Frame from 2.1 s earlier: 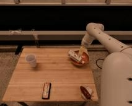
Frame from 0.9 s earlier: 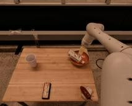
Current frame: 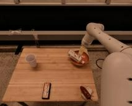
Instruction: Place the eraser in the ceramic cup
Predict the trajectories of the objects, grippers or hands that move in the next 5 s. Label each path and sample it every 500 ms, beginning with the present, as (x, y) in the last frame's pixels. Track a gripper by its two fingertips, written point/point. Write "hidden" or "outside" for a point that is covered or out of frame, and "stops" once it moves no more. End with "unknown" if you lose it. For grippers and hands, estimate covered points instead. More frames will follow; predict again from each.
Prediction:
robot's right gripper: (78, 55)/(80, 46) (78, 55)/(80, 46) (77, 59)/(76, 48) (73, 70)/(70, 57) (71, 82)/(61, 70) (66, 85)/(54, 76) (64, 87)/(51, 78) (64, 87)/(51, 78) (55, 87)/(41, 81) (51, 89)/(36, 85) (49, 90)/(34, 88)

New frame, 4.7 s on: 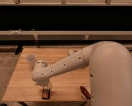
rectangular black eraser with printed label: (47, 91) (47, 91) (47, 91) (46, 91) (45, 88) (44, 82) (43, 77) (42, 77) (43, 72) (41, 64) (39, 57)
robot's right gripper: (50, 89)/(35, 87) (49, 90)/(34, 88) (51, 89)/(36, 87) (49, 89)/(41, 87) (46, 86)/(45, 85) (46, 80)/(45, 79) (43, 73)/(42, 73) (43, 74)/(42, 73) (44, 70)/(43, 70) (42, 62)/(41, 61) (38, 55)/(37, 55)

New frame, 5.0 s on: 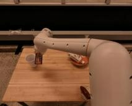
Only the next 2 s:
rectangular black eraser with printed label: (39, 57) (36, 53) (32, 51) (31, 53) (30, 54)
robot's right gripper: (38, 55)/(37, 55) (35, 51)/(34, 51) (31, 50)/(30, 50) (29, 49)/(27, 49) (33, 51)/(22, 52)

